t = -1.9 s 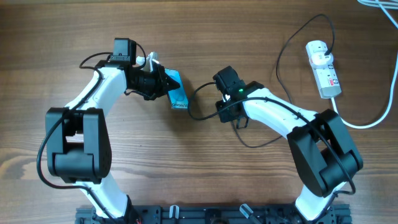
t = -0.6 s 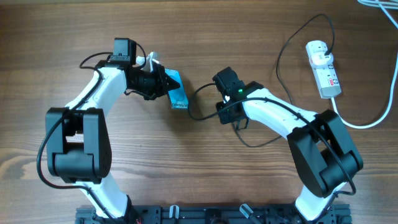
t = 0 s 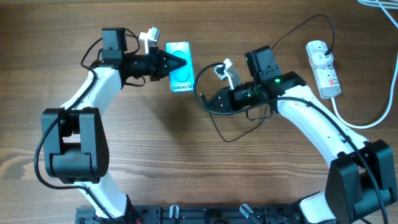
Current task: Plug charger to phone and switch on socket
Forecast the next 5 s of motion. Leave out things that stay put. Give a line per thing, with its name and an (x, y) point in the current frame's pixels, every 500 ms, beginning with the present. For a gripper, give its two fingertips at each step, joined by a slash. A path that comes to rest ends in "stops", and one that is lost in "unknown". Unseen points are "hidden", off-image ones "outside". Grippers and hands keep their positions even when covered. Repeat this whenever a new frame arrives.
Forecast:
turquoise-screen Galaxy phone: (180, 67) (182, 55) (179, 55) (178, 54) (176, 55) (176, 57) (179, 59) (192, 68) (193, 66) (189, 64) (186, 63)
black charger cable plug: (203, 98) (192, 92) (189, 88) (189, 87) (188, 87) (188, 88) (191, 88) (200, 99) (201, 98) (198, 96) (195, 95)
robot's left gripper: (185, 63)/(185, 63) (186, 50)/(186, 50) (184, 50)/(184, 50) (183, 50)/(183, 49) (181, 52)/(181, 51) (183, 55)/(184, 55) (181, 51)/(182, 50) (199, 64)/(199, 64) (198, 64)/(198, 63) (193, 63)/(194, 63) (191, 62)/(191, 61)
robot's right gripper: (205, 106)/(206, 106) (195, 100)/(195, 100) (191, 95)/(191, 95) (192, 93)/(192, 93) (190, 91)/(190, 91) (190, 94)/(190, 94) (187, 86)/(189, 86) (187, 95)/(197, 93) (196, 112)/(200, 112) (193, 108)/(193, 108) (188, 106)/(188, 106)

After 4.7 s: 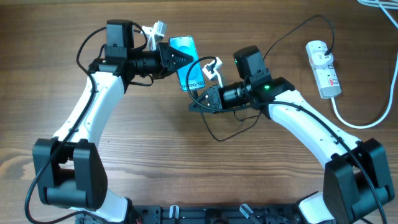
turquoise-screen Galaxy phone: (187, 63) (185, 63) (181, 65) (178, 69) (184, 70) (183, 67) (198, 73) (198, 72) (200, 68) (213, 74) (226, 86)
black charger cable plug: (196, 95) (195, 95) (191, 96) (187, 98) (192, 101) (192, 98) (200, 107) (198, 107) (199, 103) (210, 107) (226, 115)
robot's left gripper: (192, 61)/(193, 61) (190, 61)/(191, 61) (190, 65)/(190, 65) (184, 67)/(184, 66) (191, 69)/(191, 69) (189, 65)/(189, 65) (203, 70)/(203, 70) (203, 69)/(203, 69) (203, 70)/(203, 68) (197, 73)/(205, 65) (154, 92)/(177, 78)
robot's right gripper: (190, 106)/(190, 106) (188, 105)/(188, 105) (183, 97)/(193, 98) (190, 105)/(196, 106) (189, 109)/(189, 109) (184, 100)/(188, 101) (210, 73)/(214, 73) (200, 88)/(200, 87) (199, 83)/(199, 83) (210, 91)/(210, 91) (231, 98)/(232, 98)

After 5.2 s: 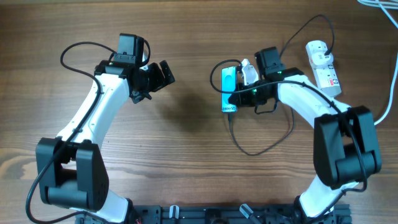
robot's right gripper: (231, 101)/(231, 101) (231, 101)/(231, 101) (228, 101)/(228, 101) (227, 102)/(232, 103) (226, 98)/(236, 103) (243, 96)/(259, 99) (309, 65)/(333, 74) (360, 58)/(384, 75) (342, 65)/(365, 80) (337, 68)/(361, 82) (332, 68)/(356, 79)

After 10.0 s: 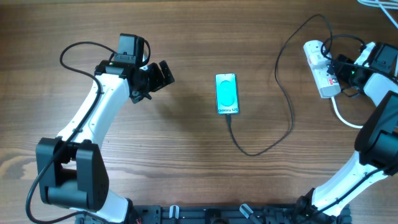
robot's left gripper: (148, 92)/(172, 78) (148, 92)/(172, 78) (148, 92)/(172, 78) (148, 92)/(172, 78) (145, 86)/(170, 72) (133, 88)/(158, 78) (122, 122)/(144, 114) (109, 121)/(137, 117) stops
robot's right gripper: (330, 66)/(354, 78) (327, 67)/(351, 79) (329, 71)/(354, 81) (328, 73)/(354, 82) (328, 73)/(354, 82) (329, 72)/(354, 81) (329, 72)/(354, 81) (329, 72)/(355, 81) (329, 72)/(355, 81) (329, 72)/(355, 81) (352, 41)/(388, 45)

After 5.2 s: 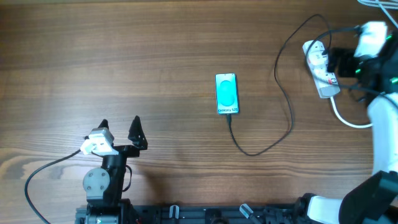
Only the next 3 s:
robot's right gripper: (327, 55)/(361, 55) (286, 107)/(316, 103) (282, 120)/(312, 117) (282, 118)/(316, 113) stops

